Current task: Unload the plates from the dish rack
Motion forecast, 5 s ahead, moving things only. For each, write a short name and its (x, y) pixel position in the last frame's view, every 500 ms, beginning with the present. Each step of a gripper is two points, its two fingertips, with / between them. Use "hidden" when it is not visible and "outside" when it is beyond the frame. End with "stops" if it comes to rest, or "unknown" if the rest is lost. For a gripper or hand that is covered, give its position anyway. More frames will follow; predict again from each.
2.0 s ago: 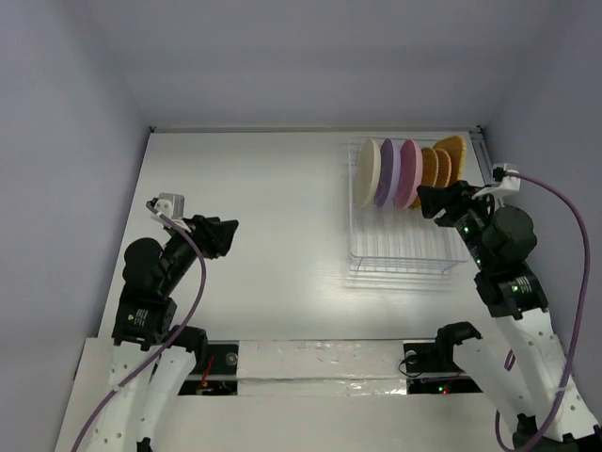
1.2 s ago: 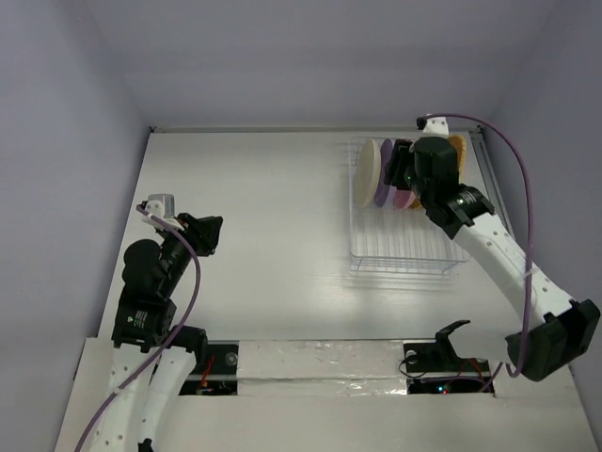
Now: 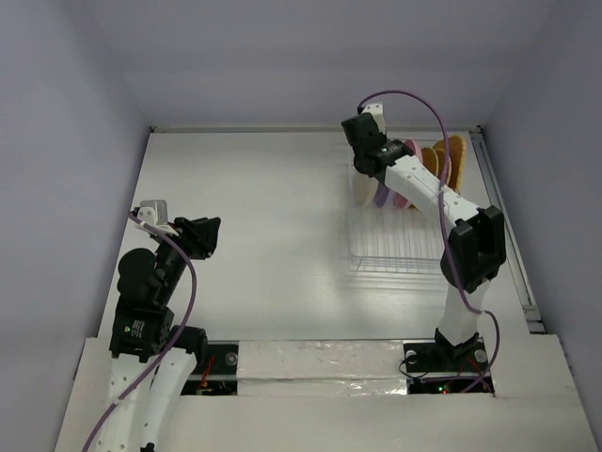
cream plate: (367, 172) (370, 170) (356, 159) (309, 151) (235, 203) (226, 214) (230, 216) stops
right gripper: (364, 167)/(374, 166) (366, 165)/(372, 165) (357, 155)/(363, 155) (329, 154)/(330, 149) (262, 192)/(260, 188) (249, 197)/(249, 192) (259, 199)/(260, 186) (319, 191)/(323, 179) (379, 181)/(389, 174) (382, 175)/(391, 173) (385, 168)/(391, 168)

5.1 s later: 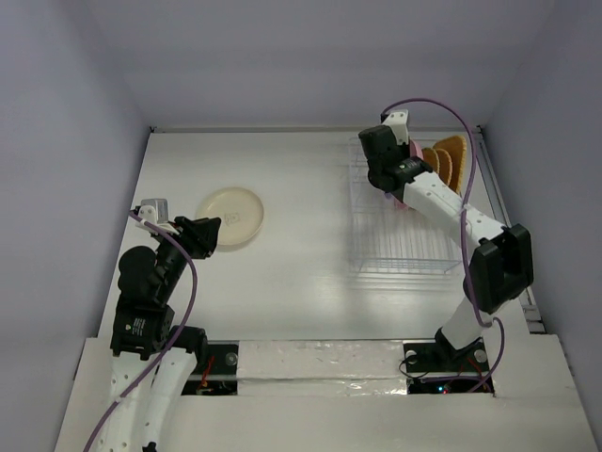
purple plate: (388, 167) (359, 153) (263, 178) (230, 197) (229, 208) (229, 213) stops
pink plate: (408, 174) (408, 174) (408, 174) (408, 174) (408, 174) (408, 174) (408, 174) (408, 174) (408, 174) (409, 172) (389, 156)
right gripper: (386, 167)/(391, 167) (366, 159)/(369, 157) (287, 178)/(287, 175) (256, 198)/(255, 194) (252, 208)/(251, 205) (254, 207)/(249, 204) (297, 195)/(289, 193) (381, 176)/(392, 173) (400, 174)/(414, 172) (407, 169)/(413, 169) (395, 157)/(399, 156)

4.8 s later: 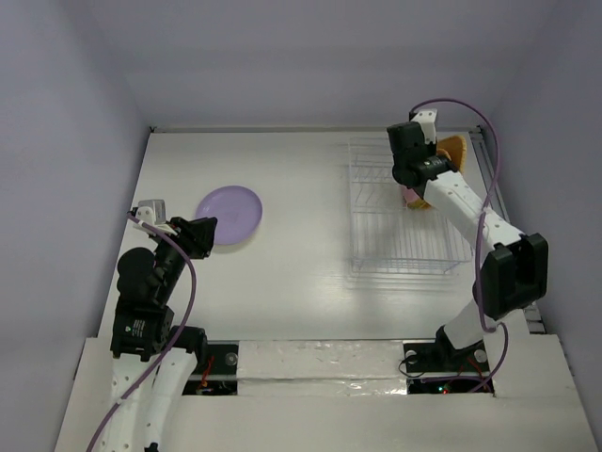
pink plate: (410, 169) (357, 136) (249, 184) (234, 204) (229, 213) stops
round green-rimmed bamboo plate: (423, 178) (423, 178) (420, 178) (420, 178) (420, 178) (420, 178) (420, 178) (420, 178) (426, 172) (416, 152) (302, 220)
right gripper: (408, 166)/(414, 166) (375, 145)/(377, 141) (275, 188)/(273, 186) (255, 207)/(253, 204) (257, 213)/(248, 212) (287, 199)/(282, 189) (362, 190)/(367, 184) (420, 186)/(431, 184) (423, 183)/(428, 182) (419, 182)/(422, 179) (323, 222)/(321, 219)

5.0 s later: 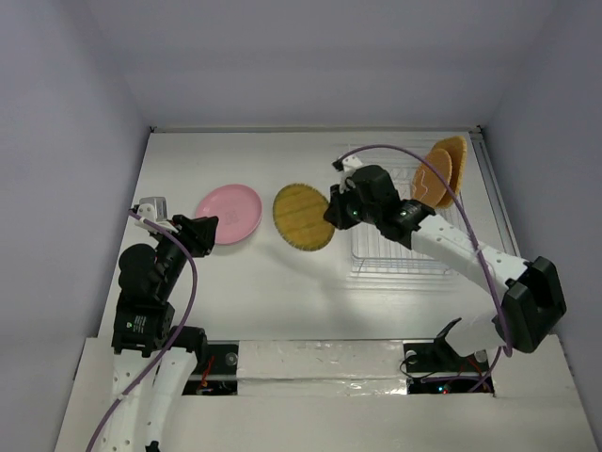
round green-rimmed bamboo plate: (304, 217) (276, 265) (279, 264) stops
round orange woven plate: (432, 179) (432, 179) (432, 179) (432, 179) (432, 179) (433, 177) (437, 169) (380, 169) (311, 217) (285, 251) (287, 254)
right gripper: (325, 219)/(324, 216) (296, 259)/(294, 256) (346, 226)/(349, 224) (396, 193)/(404, 191) (420, 191)/(430, 190) (431, 191)/(438, 190) (435, 190)/(438, 188) (393, 186)/(392, 183) (331, 223)/(329, 219) (306, 249)/(304, 246) (312, 251)/(300, 249)

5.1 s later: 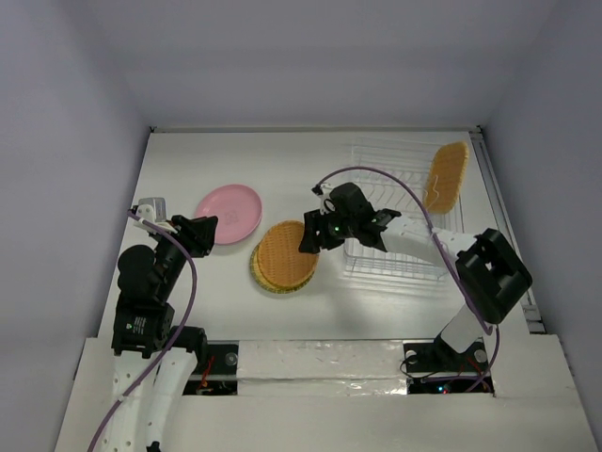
square woven plate: (446, 177) (449, 175) (449, 175) (449, 175) (449, 175) (451, 174) (454, 173) (456, 163) (440, 173) hidden (420, 168)
left gripper: (215, 217)/(217, 219) (215, 217)/(217, 219) (219, 220)/(221, 223) (223, 224)/(226, 227) (213, 229)/(224, 233) stops
right gripper: (314, 251)/(299, 250) (324, 238)/(312, 231) (391, 206)/(395, 204) (440, 184)/(455, 185) (445, 178)/(455, 179) (448, 177)/(454, 178) (449, 175)/(455, 176) (451, 164)/(457, 165) (437, 169)/(442, 169) (444, 163)/(450, 163) (422, 171)/(426, 170)

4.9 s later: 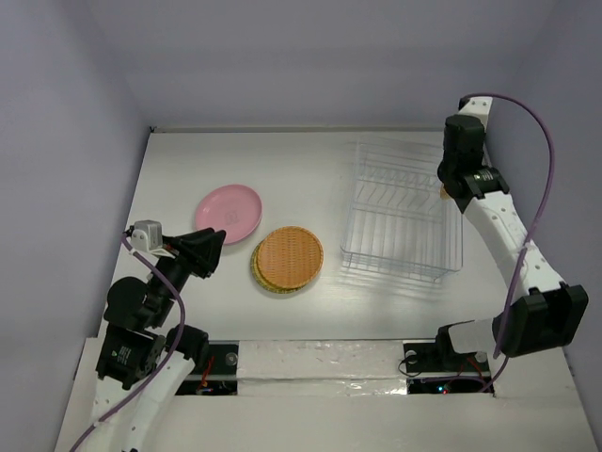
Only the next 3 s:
square woven plate: (453, 158) (330, 194) (288, 242) (286, 258) (290, 261) stops
left gripper: (213, 228)/(225, 232) (208, 224)/(221, 227) (205, 221)/(218, 223) (205, 220)/(218, 221) (205, 220)/(218, 221) (203, 221)/(219, 221) (190, 216)/(215, 216)
right gripper: (449, 164)/(454, 164) (352, 189)/(350, 185) (306, 227)/(304, 224) (302, 242)/(300, 239) (316, 236)/(296, 233) (340, 214)/(325, 210) (400, 198)/(415, 196)

